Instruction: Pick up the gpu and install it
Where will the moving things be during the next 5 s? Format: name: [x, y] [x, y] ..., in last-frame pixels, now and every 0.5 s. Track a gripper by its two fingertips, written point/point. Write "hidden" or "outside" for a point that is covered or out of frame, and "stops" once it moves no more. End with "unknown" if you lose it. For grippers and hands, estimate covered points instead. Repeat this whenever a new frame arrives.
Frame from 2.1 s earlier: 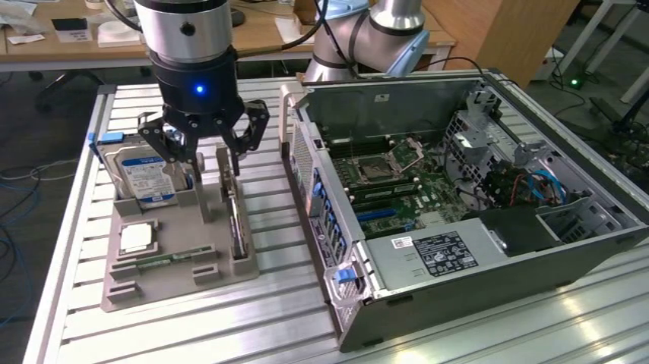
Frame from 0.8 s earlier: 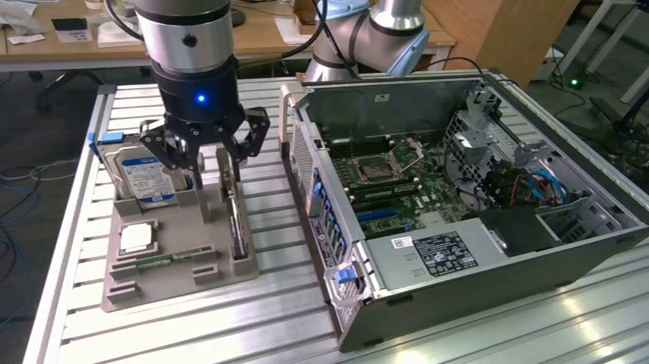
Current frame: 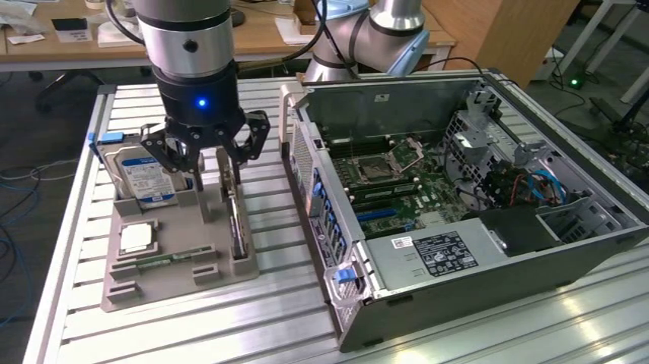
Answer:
gripper: [235, 181]/[201, 187] [235, 182]/[201, 188] [235, 184]/[202, 189] [235, 186]/[202, 191] [236, 188]/[203, 193] [236, 188]/[203, 194] [240, 189]/[207, 195] [240, 193]/[208, 199] [241, 197]/[210, 203] [242, 201]/[211, 207] [249, 203]/[206, 211]

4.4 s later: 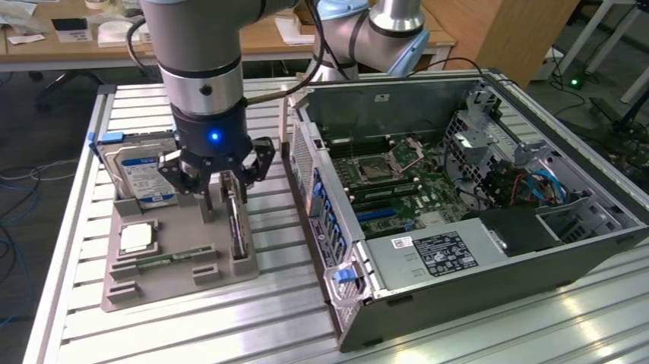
gripper: [242, 201]/[211, 206] [249, 202]/[206, 210] [251, 206]/[208, 213] [251, 209]/[209, 216] [251, 207]/[209, 213] [251, 210]/[210, 217] [251, 214]/[211, 221] [252, 218]/[212, 225] stops

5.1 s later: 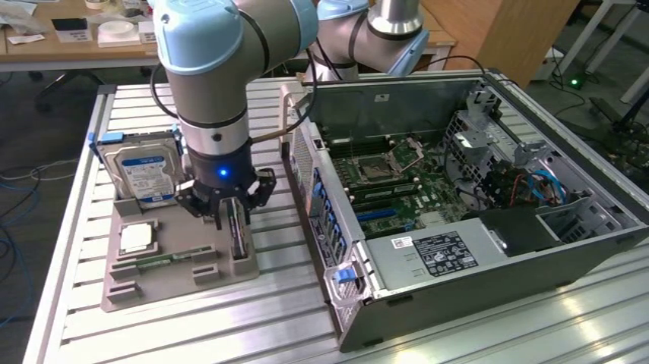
graphics card: [234, 211] [234, 211] [234, 211] [234, 211] [234, 211] [234, 211] [234, 211] [234, 208] [233, 206] [233, 200] [231, 189]
gripper: [247, 221]/[217, 226] [244, 223]/[222, 226] [241, 224]/[225, 226] [242, 224]/[226, 227] [241, 224]/[228, 226] [240, 224]/[228, 226] [240, 224]/[228, 227] [240, 224]/[229, 226] [240, 218]/[227, 220] [238, 209]/[226, 211] [237, 199]/[224, 201]

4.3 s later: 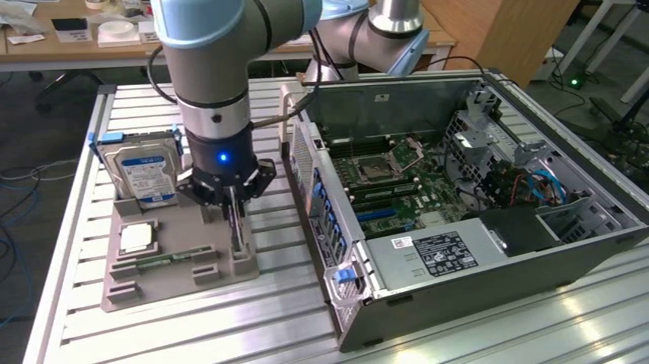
graphics card: [233, 204] [232, 194] [230, 183] [228, 173] [227, 162] [225, 151] [223, 139] [221, 124] [218, 106] [219, 100] [227, 97]
gripper: [239, 212]/[226, 214] [238, 203]/[225, 205] [237, 193]/[223, 195] [235, 182]/[222, 184] [234, 171]/[220, 173] [233, 159]/[218, 160] [231, 145]/[216, 147] [230, 131]/[214, 133] [228, 116]/[211, 117] [227, 107]/[210, 109] [236, 107]/[219, 108]

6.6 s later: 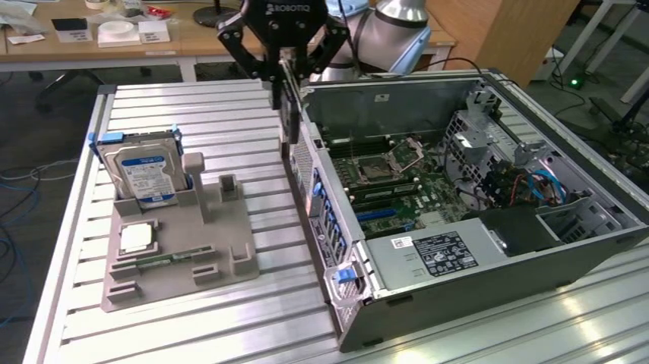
graphics card: [290, 95] [306, 95] [321, 94] [336, 94] [349, 94] [361, 94] [373, 93] [386, 93] [398, 92] [410, 92] [422, 92]
gripper: [292, 104]/[277, 105] [307, 103]/[292, 104] [321, 103]/[306, 104] [333, 102]/[319, 103] [345, 102]/[331, 103] [357, 101]/[343, 102] [368, 101]/[355, 102] [380, 100]/[367, 101] [392, 99]/[379, 101] [403, 99]/[391, 100] [416, 98]/[404, 99]

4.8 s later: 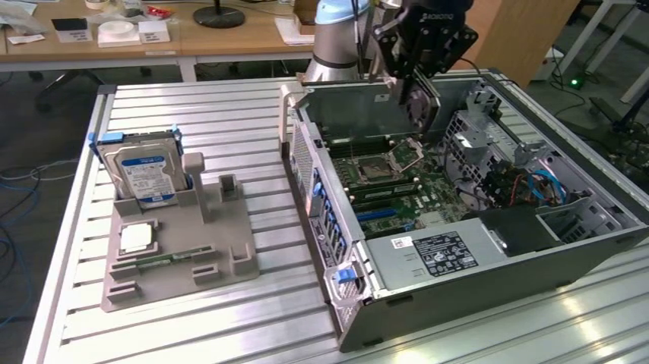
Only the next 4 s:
graphics card: [418, 92] [427, 92] [437, 92] [446, 91] [455, 91] stops
gripper: [411, 99]/[399, 100] [423, 98]/[411, 99] [435, 97]/[423, 98] [445, 97]/[434, 98] [453, 96]/[441, 97] stops

